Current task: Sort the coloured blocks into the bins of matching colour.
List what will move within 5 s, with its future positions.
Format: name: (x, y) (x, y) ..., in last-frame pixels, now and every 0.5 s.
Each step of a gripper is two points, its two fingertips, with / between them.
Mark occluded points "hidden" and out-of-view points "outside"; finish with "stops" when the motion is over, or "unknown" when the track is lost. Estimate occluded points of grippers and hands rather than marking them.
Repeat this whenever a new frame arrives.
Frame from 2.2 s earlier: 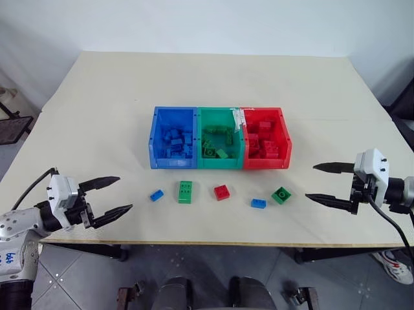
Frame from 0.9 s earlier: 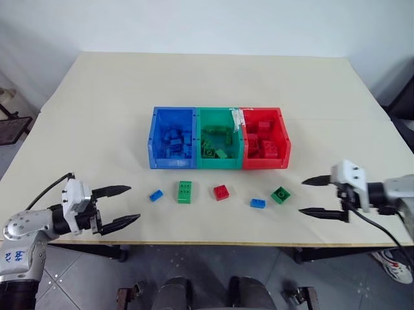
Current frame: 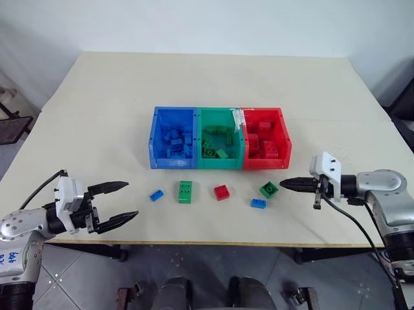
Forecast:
square green block: (268, 190) (268, 190) (267, 189) (267, 184) (253, 144) (232, 135) (211, 137) (208, 137) (210, 137) (210, 137) hidden
blue block: (258, 203) (258, 203) (257, 203) (258, 203) (254, 203) (254, 203) (254, 203) (255, 203) (256, 202) (243, 192) (208, 173)
right gripper: (279, 183)/(279, 185) (281, 177)/(275, 197) (270, 176)/(263, 199) (268, 177)/(262, 191) (253, 139)/(246, 153) (263, 144)/(256, 163) (279, 161)/(273, 187) (285, 181)/(281, 208) (256, 187)/(254, 207) (236, 184)/(235, 193) (202, 158)/(200, 169)

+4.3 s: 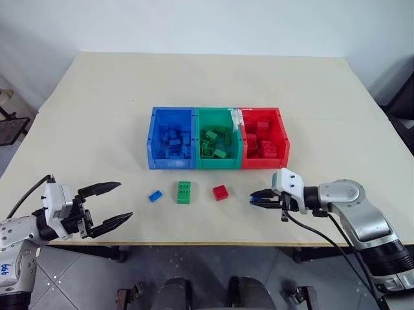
blue block: (257, 200) (222, 181) (187, 161) (166, 149) stops
red block: (220, 192) (218, 193) (216, 193) (216, 193) (217, 193) (217, 193) (217, 192) (232, 165) (255, 129) (250, 132) (250, 132)
right gripper: (250, 194)/(250, 203) (216, 169)/(214, 179) (182, 143)/(178, 155) (171, 125)/(164, 145) (193, 147)/(188, 168) (214, 169)/(211, 192) (221, 183)/(219, 203) (234, 159)/(228, 172) (260, 121)/(249, 137) (273, 143)/(267, 169) (293, 175)/(296, 205)

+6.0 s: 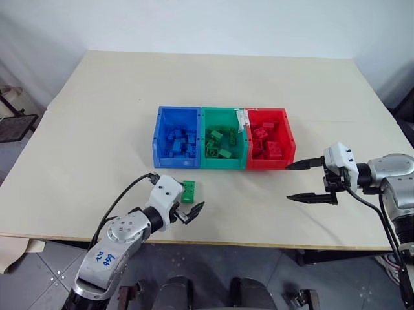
long green block: (188, 192) (189, 192) (183, 192) (192, 196) (237, 148) (234, 139) (231, 141) stops
small blue block: hidden hidden hidden (161, 194) hidden hidden (161, 194) (161, 194) (159, 194) (163, 182) (175, 141)
left gripper: (180, 184)/(204, 201) (184, 180)/(208, 197) (179, 188)/(202, 202) (188, 189)/(202, 196) (230, 141)/(245, 150) (233, 124)/(255, 136) (179, 169)/(199, 191) (129, 196)/(149, 216) (150, 187)/(164, 204) (159, 182)/(164, 187) (176, 134)/(186, 142)
right gripper: (285, 168)/(286, 197) (284, 170)/(287, 199) (285, 171)/(287, 200) (285, 171)/(287, 200) (294, 172)/(294, 201) (299, 176)/(296, 206) (296, 170)/(294, 199) (290, 165)/(290, 195) (289, 167)/(289, 197) (289, 171)/(290, 200) (290, 171)/(289, 201)

